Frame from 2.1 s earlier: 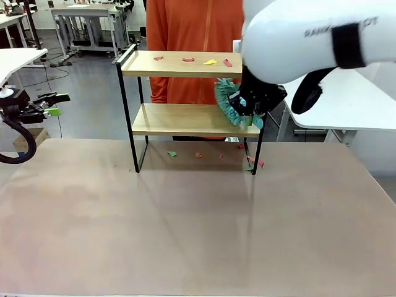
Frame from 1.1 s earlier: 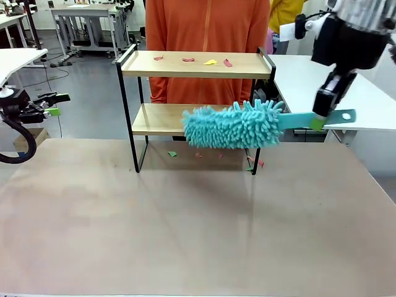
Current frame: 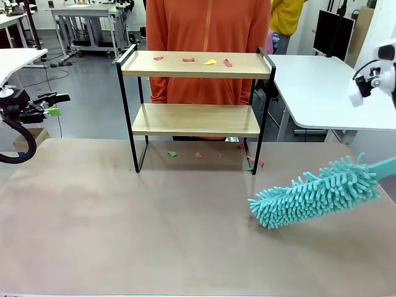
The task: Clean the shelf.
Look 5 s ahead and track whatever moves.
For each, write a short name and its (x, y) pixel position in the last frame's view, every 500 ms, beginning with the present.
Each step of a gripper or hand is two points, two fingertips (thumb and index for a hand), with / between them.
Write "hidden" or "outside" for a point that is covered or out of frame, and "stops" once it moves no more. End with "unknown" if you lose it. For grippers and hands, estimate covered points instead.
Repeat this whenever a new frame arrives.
teal microfiber duster: (332, 189) (332, 191) (332, 191) (332, 191) (332, 191) (332, 191) (289, 153) (240, 107) (202, 71) (193, 66) (156, 33)
hand on the right: outside outside (225, 54)/(224, 59) (219, 53)/(217, 58) (211, 52)/(207, 55) (210, 52)/(205, 55) (210, 52)/(205, 55) outside outside outside outside
robot's right gripper: outside outside outside outside outside outside (384, 144)/(386, 148) (312, 79)/(311, 83) (266, 69)/(263, 73) (257, 66)/(253, 70) (210, 25)/(205, 29)

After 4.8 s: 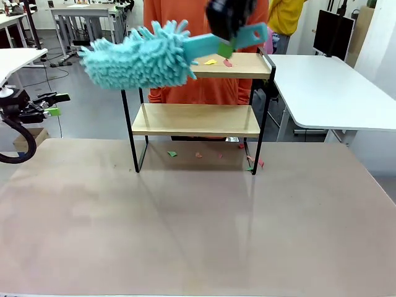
teal microfiber duster: (161, 54) (152, 12) (163, 8) (162, 11) (151, 13) (138, 15) (129, 19) (135, 35) (141, 50) (143, 56) (149, 57)
robot's right gripper: (224, 45)/(220, 49) (196, 7)/(190, 11) (189, 15)/(183, 18) (188, 16)/(182, 19) (174, 30)/(168, 31) (138, 21)/(132, 20) (128, 38)/(122, 37) (132, 59)/(127, 57) (137, 68)/(131, 66) (138, 69)/(132, 67) (144, 69)/(139, 67)

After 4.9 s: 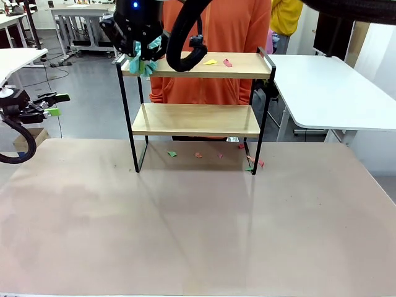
teal microfiber duster: (144, 57) (166, 55) (198, 58) (236, 62) (269, 56) (266, 56) (265, 50) (241, 29) (196, 50) (219, 144) (274, 207)
small red paper scrap: (158, 58) (180, 59) (213, 62) (252, 66) hidden hidden (277, 168) stops
curved red paper scrap: hidden (188, 59) (216, 62) (256, 67) hidden hidden (273, 172) stops
yellow paper scrap: (210, 62) (210, 62) (222, 63) (258, 67) (256, 130) stops
pinkish-red paper scrap: (228, 63) (228, 63) (231, 63) (265, 69) (248, 182) (243, 184) (243, 184) (243, 184) (243, 184) hidden (243, 184)
robot's right gripper: (141, 69)/(135, 68) (163, 67)/(157, 65) (198, 73)/(192, 72) (240, 80)/(234, 79) (283, 76)/(276, 76) (284, 73)/(277, 73) (288, 64)/(280, 64) (278, 34)/(271, 34) (246, 51)/(240, 52) (306, 139)/(305, 142) (390, 208)/(392, 212)

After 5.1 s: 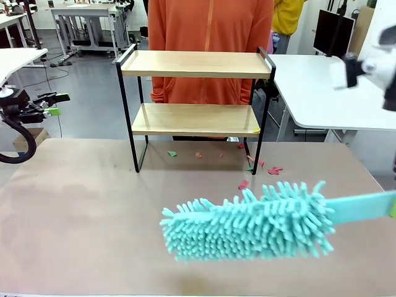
teal microfiber duster: (286, 218) (314, 238) (310, 238) (310, 238) (310, 238) (310, 238) (310, 238) (286, 226) (245, 207) (215, 191) (202, 182)
hand on the left: outside outside outside outside (193, 128)/(190, 135) (204, 143)/(200, 147) (204, 143)/(200, 147) (203, 136)/(199, 142) (201, 124)/(198, 133) (200, 118)/(197, 128) outside
robot's right gripper: outside outside outside outside outside outside outside outside (351, 224)/(350, 227) (260, 205)/(255, 207) (251, 205)/(246, 206)

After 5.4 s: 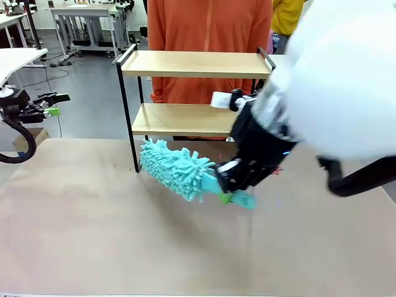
teal microfiber duster: (191, 174) (170, 170) (162, 166) (151, 165) (150, 165) (151, 165) (151, 165) (153, 165) (164, 165) (181, 165) (204, 166)
robot's right gripper: (230, 202)/(224, 203) (188, 199)/(182, 200) (167, 188)/(162, 187) (147, 182)/(142, 182) (141, 179)/(136, 178) (146, 184)/(141, 184) (147, 186)/(142, 186) (149, 186)/(144, 186) (163, 186)/(159, 186) (181, 187)/(177, 187) (209, 190)/(204, 189)

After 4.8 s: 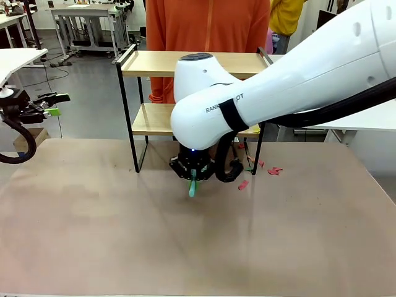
teal microfiber duster: (194, 165) (220, 166) (234, 168) (242, 168) (247, 169) (247, 170) (235, 176) (260, 193) (296, 199) (312, 195) (311, 196)
robot's right gripper: (198, 188)/(193, 188) (225, 193)/(221, 192) (249, 196)/(245, 195) (247, 196)/(243, 195) (259, 199)/(254, 199) (274, 199)/(270, 200) (278, 200)/(275, 203) (314, 207)/(312, 211) (395, 203)/(395, 209) outside outside

